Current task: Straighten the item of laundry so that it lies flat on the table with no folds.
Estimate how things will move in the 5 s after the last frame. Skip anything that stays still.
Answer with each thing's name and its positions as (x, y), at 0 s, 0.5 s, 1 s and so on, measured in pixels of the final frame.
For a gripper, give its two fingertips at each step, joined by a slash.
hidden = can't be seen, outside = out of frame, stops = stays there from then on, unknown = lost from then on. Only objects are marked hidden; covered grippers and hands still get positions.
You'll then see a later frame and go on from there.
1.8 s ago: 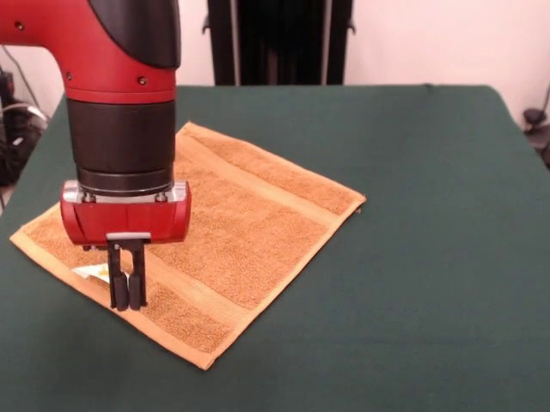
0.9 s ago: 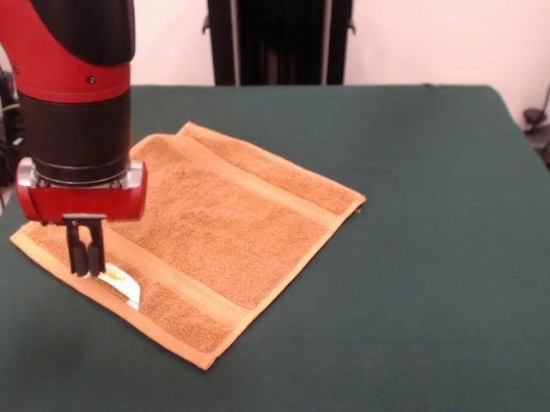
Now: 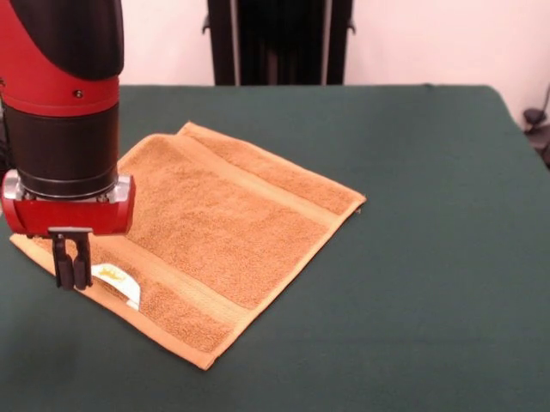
black two-finger gripper: (66, 288)/(82, 288) (82, 295)/(96, 295) (120, 315)/(134, 315) (135, 340)/(149, 338) (138, 344)/(152, 342) (119, 303)/(134, 302) (64, 264)/(81, 264) (85, 294)/(101, 294) (116, 350)/(131, 350) (135, 368)/(150, 368) (141, 315)/(156, 315)

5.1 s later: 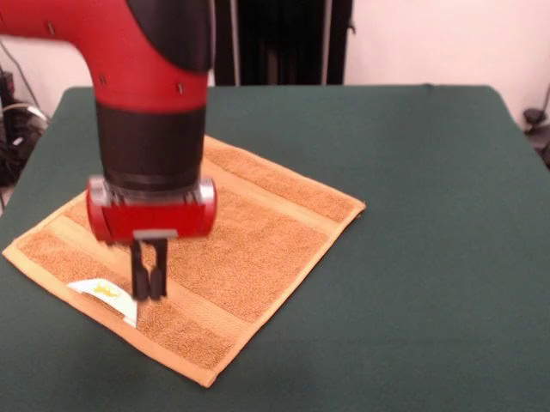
black two-finger gripper: (141, 299)/(156, 299) (110, 281)/(126, 281) (157, 333)/(172, 332) (196, 312)/(211, 311) (135, 228)/(151, 228) (103, 224)/(119, 224) (153, 293)/(168, 292) (192, 311)/(205, 310) (76, 248)/(92, 248) (75, 263)/(91, 263) (95, 265)/(111, 263)

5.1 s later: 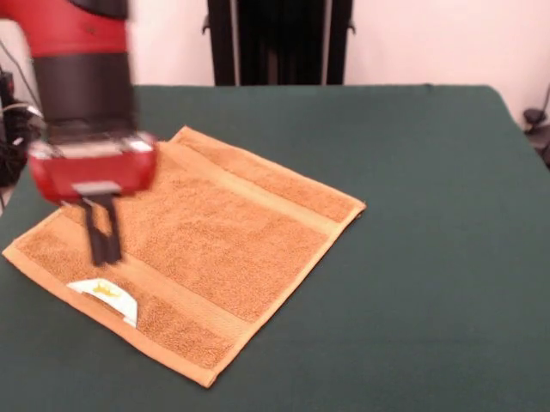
black two-finger gripper: (99, 264)/(114, 262) outside outside outside (188, 258)/(204, 254) (142, 247)/(156, 244) outside outside outside outside outside

